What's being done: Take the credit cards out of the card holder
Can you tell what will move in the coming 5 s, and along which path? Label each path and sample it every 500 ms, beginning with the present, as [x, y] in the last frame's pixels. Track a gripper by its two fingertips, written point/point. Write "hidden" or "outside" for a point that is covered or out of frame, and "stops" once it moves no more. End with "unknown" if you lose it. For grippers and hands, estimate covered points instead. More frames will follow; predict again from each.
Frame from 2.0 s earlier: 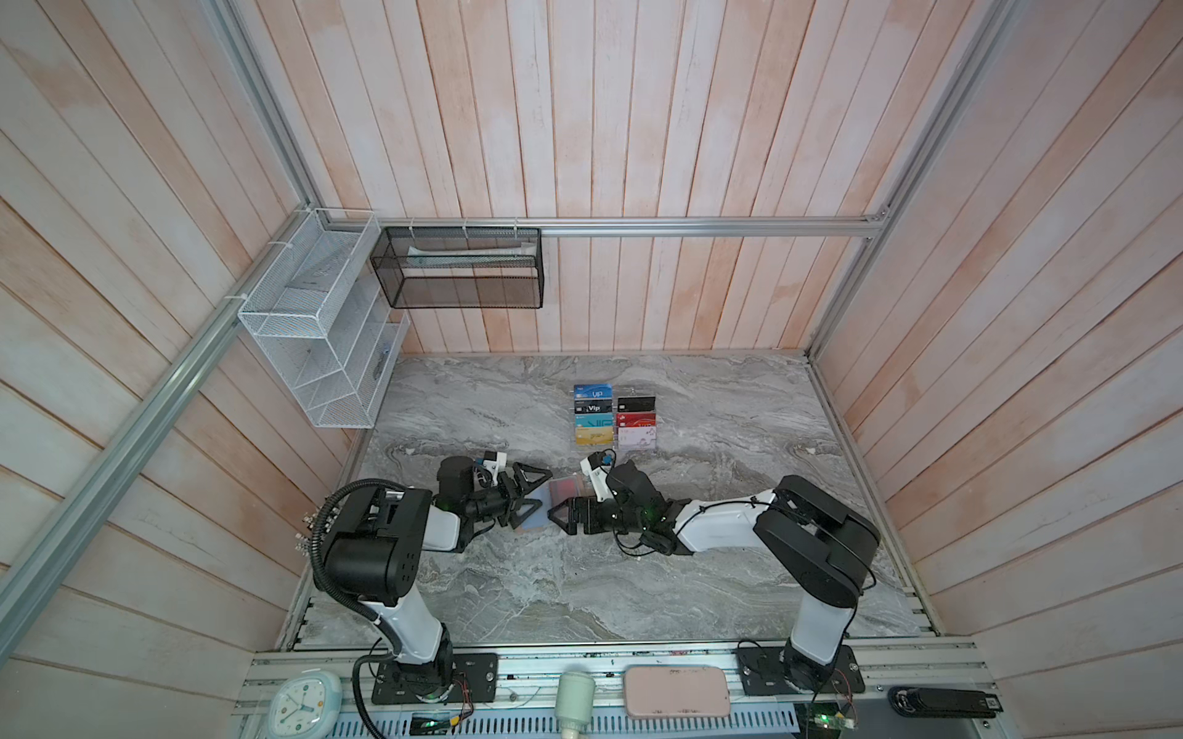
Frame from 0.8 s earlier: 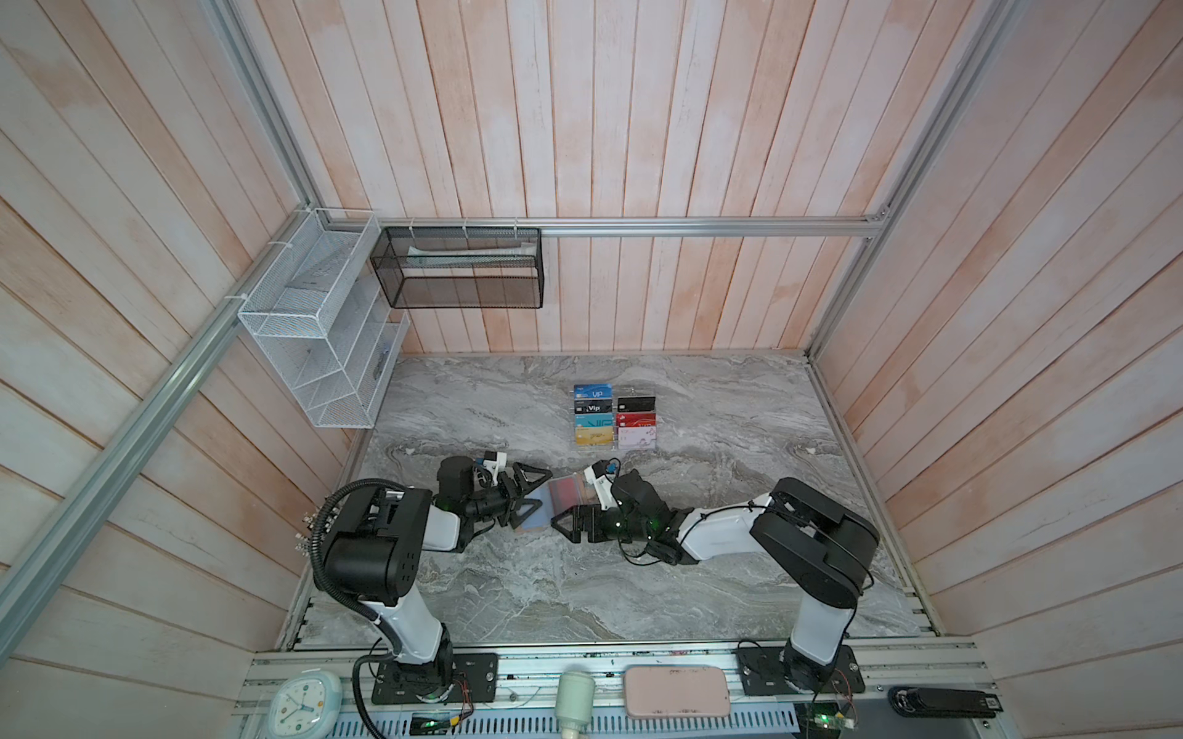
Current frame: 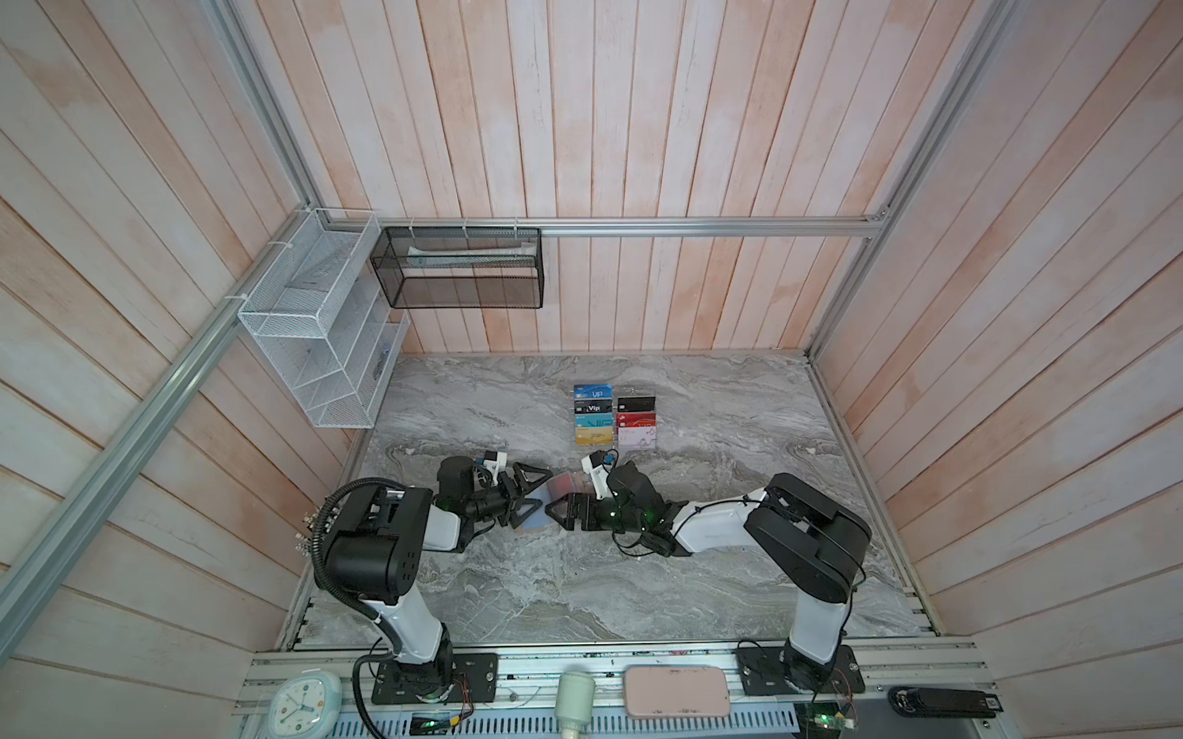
red credit card: [562, 490] [560, 490] hidden [532, 501] [532, 503] [532, 504] [535, 503] [543, 503] stops
robot's left gripper: [540, 502]/[551, 475] [541, 502]/[551, 475] [532, 501]/[541, 472] [527, 503]/[534, 473] [525, 503]/[532, 472] [513, 491]/[525, 460] [509, 509]/[521, 476] [525, 505]/[537, 473] stops
robot's right gripper: [547, 508]/[576, 509] [540, 503]/[567, 503] [526, 502]/[552, 501] [522, 507]/[548, 505] [526, 509]/[552, 507] [549, 497]/[576, 495] [552, 482]/[578, 483] [570, 490]/[596, 491] [558, 492]/[585, 490] [543, 502]/[567, 505] [542, 502]/[565, 505]

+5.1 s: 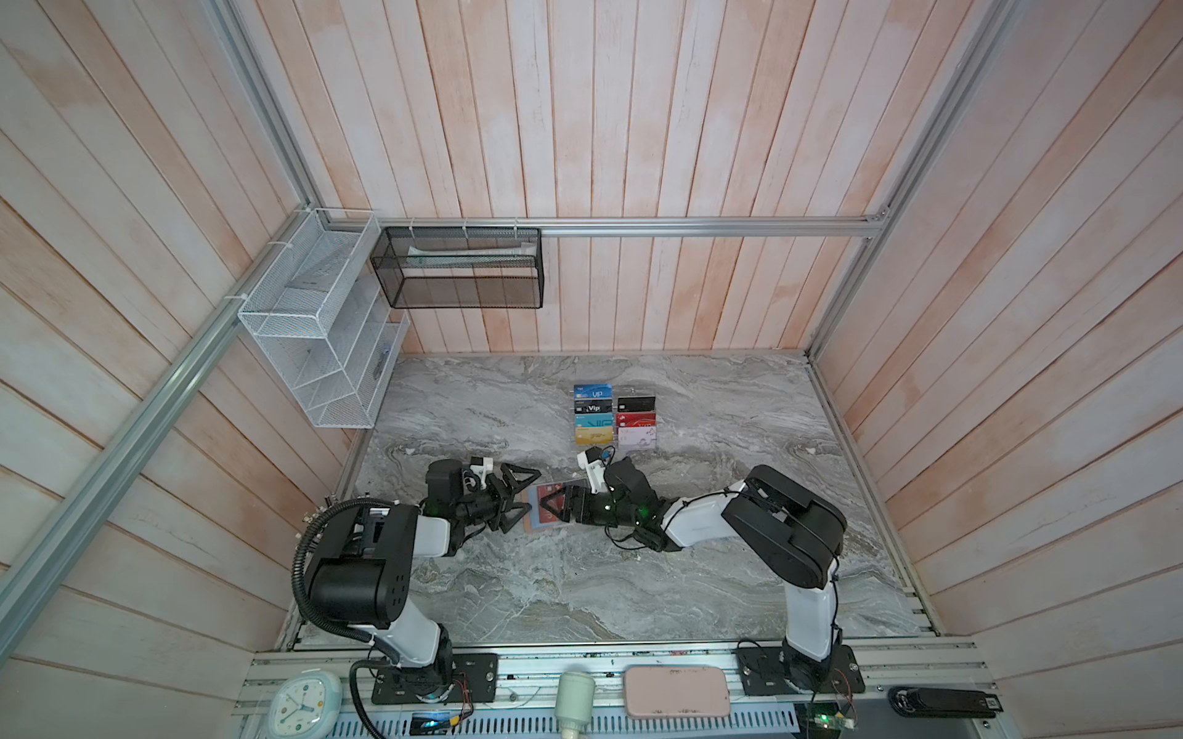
red credit card: [551, 503] [551, 503] [551, 502] [553, 501] [551, 501] [551, 499] [562, 497] [588, 464] [614, 432] [643, 409] [648, 406]
robot's left gripper: [531, 505]/[540, 474] [532, 499]/[540, 467] [535, 503]/[542, 471] [536, 503]/[543, 473] [536, 503]/[544, 474] [537, 503]/[544, 474] [537, 503]/[544, 474] [535, 504]/[544, 474] [548, 481]/[565, 456] [564, 485]/[585, 462] [583, 484]/[602, 460]
robot's right gripper: [542, 502]/[564, 505] [542, 501]/[563, 505] [544, 503]/[565, 507] [547, 505]/[561, 508] [554, 506]/[558, 507] [559, 505]/[560, 505] [571, 502]/[571, 502] [587, 460]/[588, 460] [624, 426]/[624, 426] [657, 415]/[657, 414] [657, 406]/[657, 405]

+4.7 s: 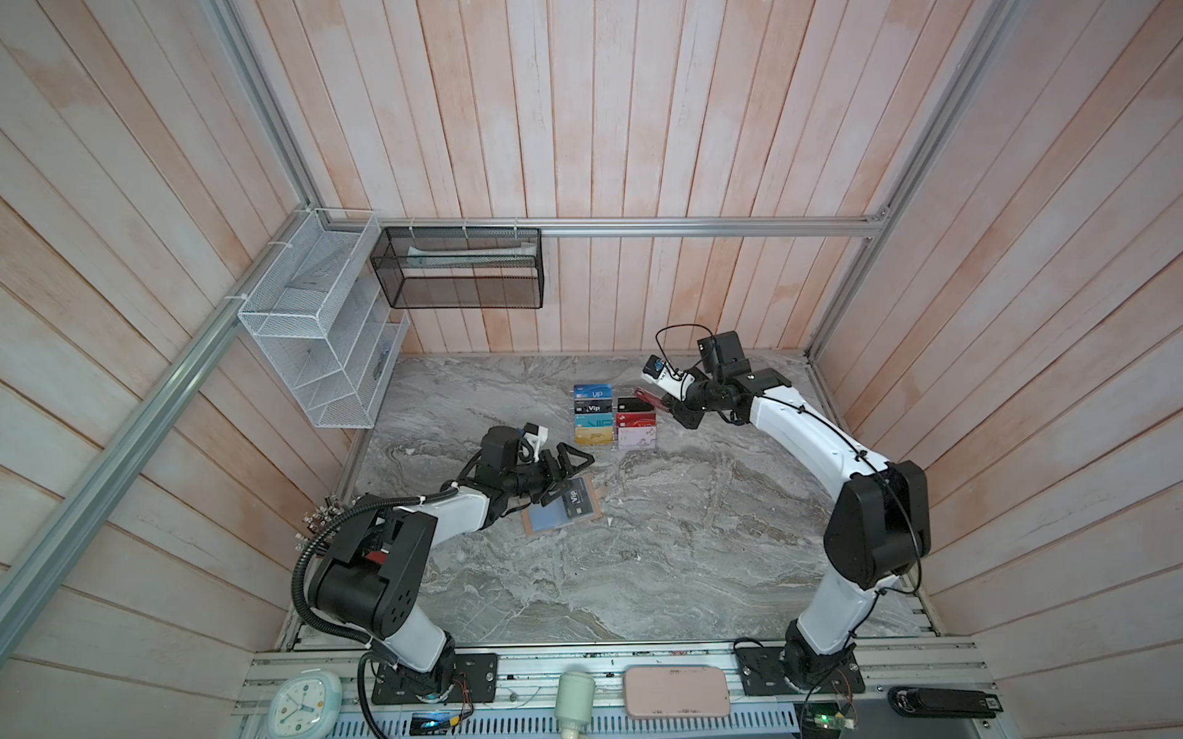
red credit card: [653, 401] [645, 410] [639, 415] stops
robot's left gripper: [573, 483]/[593, 460] [590, 476]/[609, 453] [600, 465]/[623, 448] [598, 466]/[623, 450] [597, 469]/[622, 452] [595, 471]/[620, 454] [594, 471]/[618, 453] [594, 471]/[618, 452] [594, 471]/[618, 453] [590, 468]/[617, 450] [567, 482]/[601, 469]
robot's right gripper: [662, 403]/[663, 402] [655, 408]/[655, 407] [653, 417]/[653, 416] [645, 417]/[645, 416] [646, 418]/[646, 417] [647, 414]/[647, 413] [645, 413]/[645, 410] [644, 414]/[644, 403] [641, 418]/[647, 386] [650, 401]/[672, 360] [657, 390]/[695, 371]

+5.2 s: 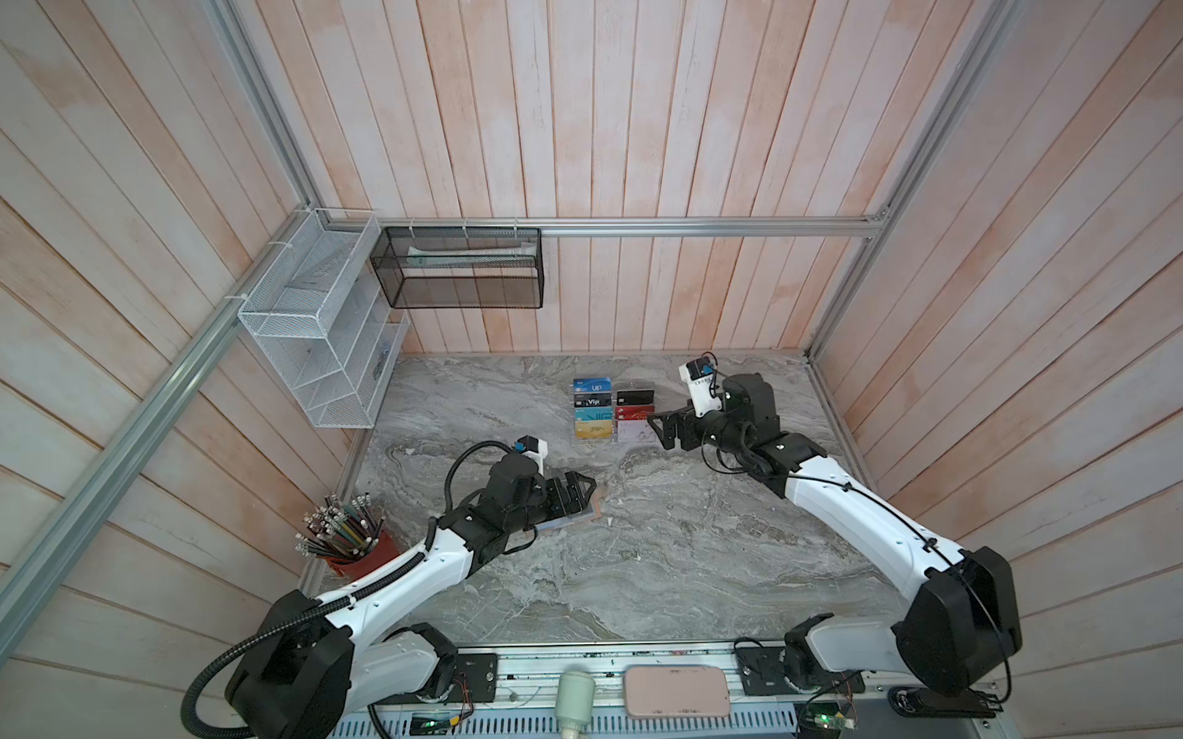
robot's left gripper: [559, 496]/[594, 484] [546, 511]/[582, 500] [540, 519]/[569, 501] [541, 514]/[562, 490] [543, 514]/[563, 489] [542, 512]/[560, 486] [551, 504]/[566, 477] stops
robot's right gripper: [649, 417]/[686, 404] [599, 469]/[634, 457] [588, 477]/[619, 468] [566, 506]/[594, 498] [563, 507]/[591, 500] [562, 509]/[589, 502] stops

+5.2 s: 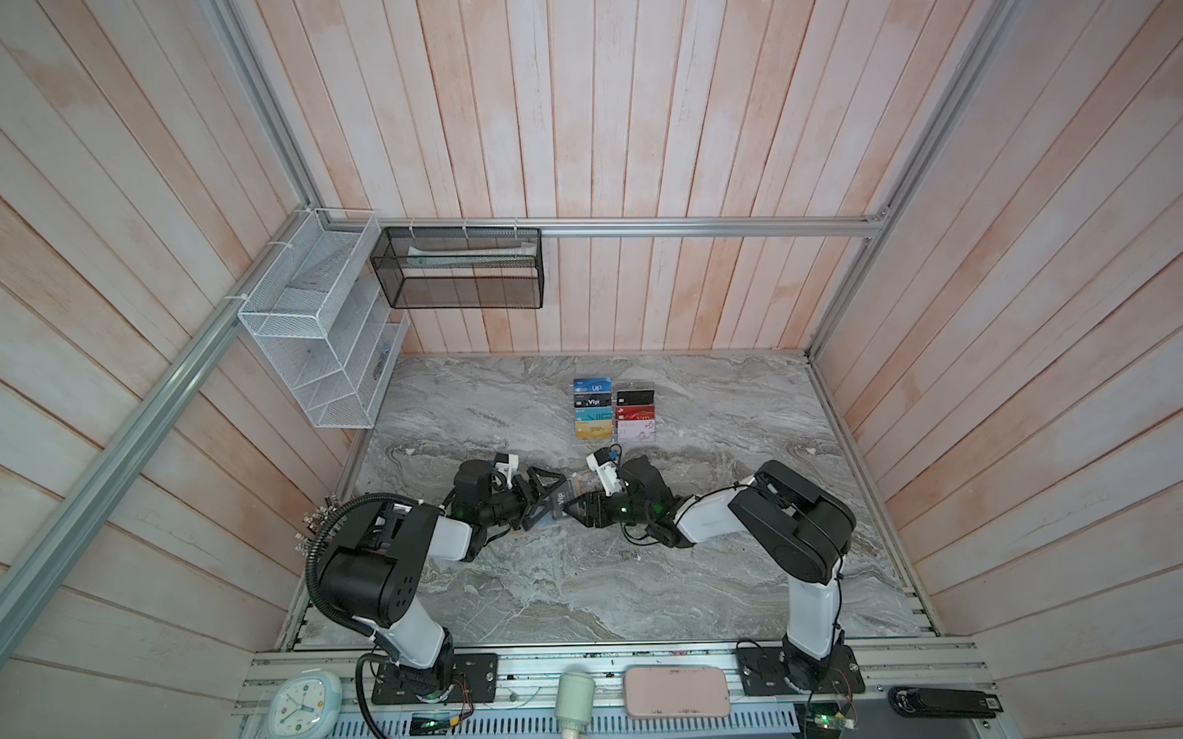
robot's left gripper: [552, 503]/[564, 478] [540, 501]/[554, 477] [541, 505]/[555, 482] [541, 505]/[555, 483] [542, 505]/[555, 485] [540, 506]/[554, 486] [540, 505]/[552, 489] [540, 507]/[547, 497] [541, 511]/[545, 505] stops

